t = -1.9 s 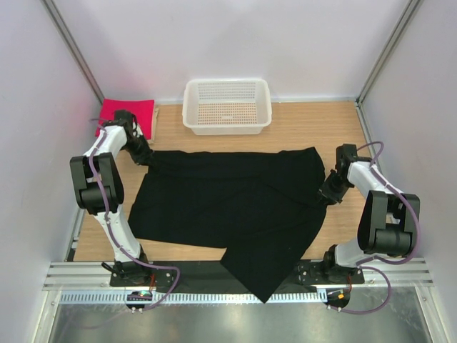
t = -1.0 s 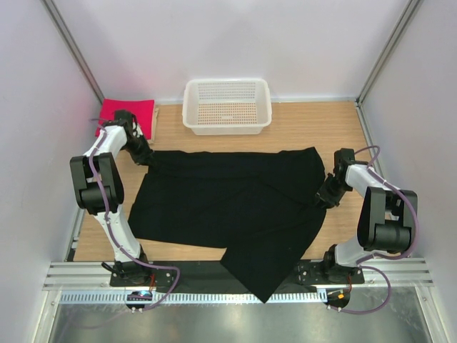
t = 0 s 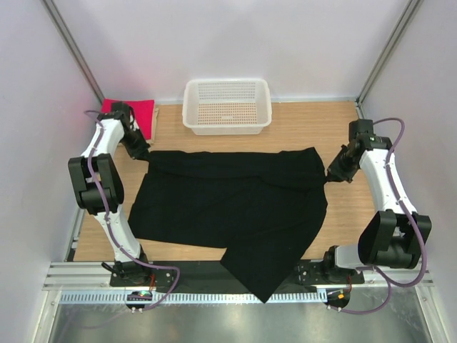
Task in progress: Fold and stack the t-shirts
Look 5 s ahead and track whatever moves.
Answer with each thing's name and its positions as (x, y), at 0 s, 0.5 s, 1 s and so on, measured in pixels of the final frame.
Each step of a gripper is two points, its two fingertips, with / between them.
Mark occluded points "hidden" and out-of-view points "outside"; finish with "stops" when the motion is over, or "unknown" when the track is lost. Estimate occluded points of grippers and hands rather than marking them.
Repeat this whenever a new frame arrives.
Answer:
robot's left gripper: (152, 161)/(152, 161) (150, 162)/(150, 162) (151, 176)/(151, 176) (143, 175)/(151, 170) (149, 154)/(158, 149) (151, 154)/(160, 148) (152, 156)/(161, 150) (151, 157)/(160, 152) (156, 154)/(158, 153) (153, 149)/(153, 149) (153, 147)/(153, 147)
robot's right gripper: (328, 179)/(328, 179) (330, 185)/(330, 185) (326, 204)/(326, 204) (319, 197)/(329, 204) (315, 157)/(326, 163) (313, 153)/(320, 156) (315, 151)/(318, 153) (316, 152)/(318, 153) (316, 153)/(316, 153) (328, 155)/(328, 155) (315, 147)/(321, 151)

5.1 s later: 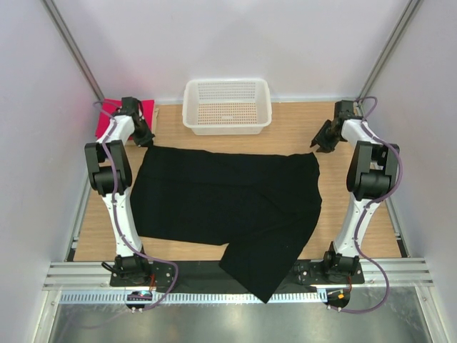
robot's left gripper: (153, 146)/(153, 146) (153, 146)/(153, 146) (153, 146)/(153, 146) (153, 146)/(153, 146) (153, 145)/(153, 145) (147, 142)/(155, 137) (136, 158)/(147, 151) (131, 212)/(138, 202) (131, 227)/(135, 215) (131, 235)/(134, 225) (133, 229)/(133, 229)
robot's right gripper: (311, 147)/(317, 151) (309, 151)/(313, 153) (310, 154)/(312, 155) (324, 153)/(324, 153) (324, 150)/(324, 150) (323, 139)/(327, 142) (313, 141)/(329, 145) (254, 196)/(270, 192) (255, 205)/(270, 202) (254, 216)/(269, 212) (247, 253)/(259, 242)

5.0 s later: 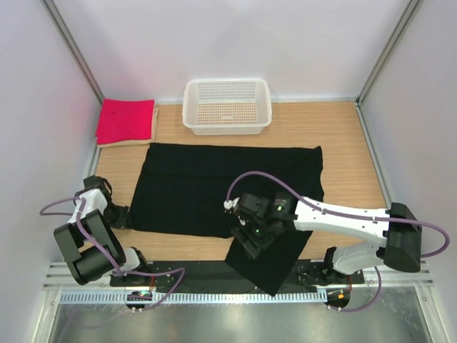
black t-shirt: (237, 199) (237, 199) (237, 199) (237, 199) (236, 199) (234, 195) (232, 191) (231, 189) (232, 185) (233, 180) (234, 177)
robot's left gripper: (133, 229)/(133, 229) (133, 228)/(133, 228) (133, 228)/(133, 228) (133, 228)/(133, 228) (133, 228)/(133, 228) (132, 223)/(132, 223) (133, 222)/(133, 222) (129, 222)/(129, 222) (129, 221)/(129, 221) (131, 190)/(131, 190) (136, 175)/(136, 175)
robot's right gripper: (248, 257)/(260, 245) (258, 287)/(269, 273) (263, 288)/(272, 280) (265, 287)/(271, 282) (271, 278)/(271, 278) (281, 238)/(281, 238) (289, 210)/(289, 210) (296, 201)/(296, 201) (295, 186)/(295, 186) (295, 168)/(295, 168) (297, 159)/(297, 159)

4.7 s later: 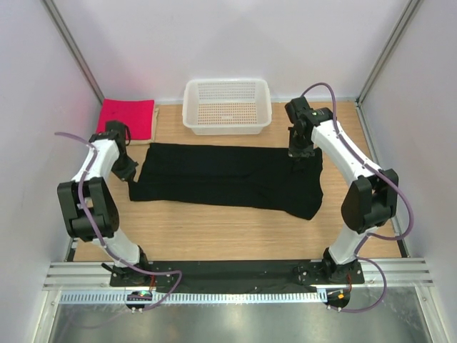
black t-shirt: (233, 177) (235, 177) (235, 176) (236, 176) (236, 176) (236, 176) (236, 176) (236, 176) (236, 176) (243, 182) (243, 182)
robot's left gripper: (131, 182)/(131, 182) (142, 174)/(142, 174) (146, 170)/(146, 170) (148, 167)/(148, 167) (142, 167)/(150, 164) (145, 176)/(155, 171) (161, 187)/(168, 183) (158, 191)/(164, 186) (157, 192)/(164, 188) (155, 194)/(162, 190) (152, 184)/(159, 179)
robot's right gripper: (297, 160)/(297, 160) (299, 158)/(299, 158) (301, 155)/(301, 155) (301, 155)/(301, 155) (291, 149)/(294, 149) (297, 163)/(312, 164) (306, 201)/(320, 203) (306, 204)/(313, 205) (309, 209)/(309, 209) (320, 217)/(321, 217) (309, 173)/(322, 179)

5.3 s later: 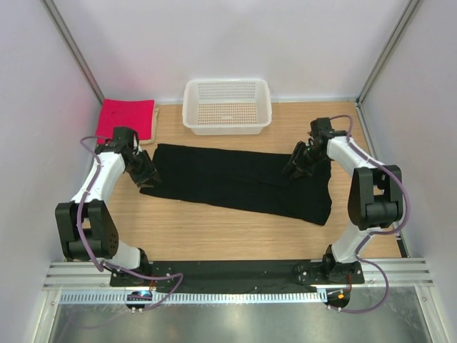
black t-shirt: (243, 182) (243, 182) (243, 182) (243, 182) (243, 182) (243, 182) (243, 182) (245, 180) (252, 169) (258, 159) (258, 159)
robot's left gripper: (155, 185)/(161, 181) (156, 186)/(162, 181) (156, 185)/(162, 181) (156, 186)/(162, 181) (156, 186)/(162, 181) (156, 186)/(162, 181) (157, 188)/(164, 182) (158, 200)/(167, 194) (163, 227)/(172, 220) (170, 187)/(183, 181) (153, 167)/(168, 163)
robot's right gripper: (284, 172)/(291, 177) (279, 176)/(285, 182) (282, 182)/(288, 187) (283, 186)/(287, 189) (267, 164)/(268, 164) (262, 149)/(269, 154) (295, 179)/(305, 183) (301, 198)/(312, 203) (315, 171)/(326, 175) (310, 145)/(323, 148) (221, 178)/(234, 175)

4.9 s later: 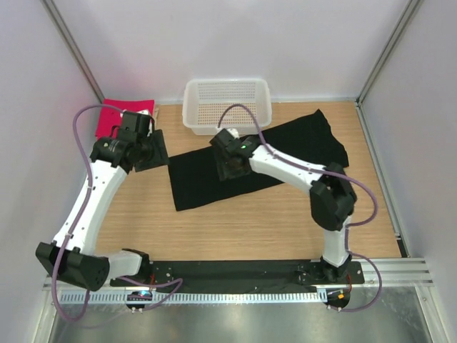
black t-shirt: (258, 159) (258, 159) (267, 182) (266, 184) (266, 184) (270, 177) (273, 169) stops
robot's left gripper: (153, 167)/(168, 162) (153, 171)/(169, 166) (159, 172)/(175, 168) (167, 177)/(182, 173) (167, 181)/(182, 177) (175, 191)/(191, 187) (186, 189)/(198, 185) (190, 197)/(203, 195) (196, 199)/(201, 199) (201, 202)/(201, 202) (201, 202)/(201, 202)
robot's right gripper: (224, 177)/(237, 174) (204, 198)/(216, 193) (243, 234)/(255, 227) (288, 166)/(306, 173) (293, 152)/(308, 160) (297, 133)/(314, 135) (290, 145)/(309, 150) (256, 230)/(269, 233) (251, 236)/(259, 242) (237, 234)/(245, 242) (239, 234)/(245, 241)

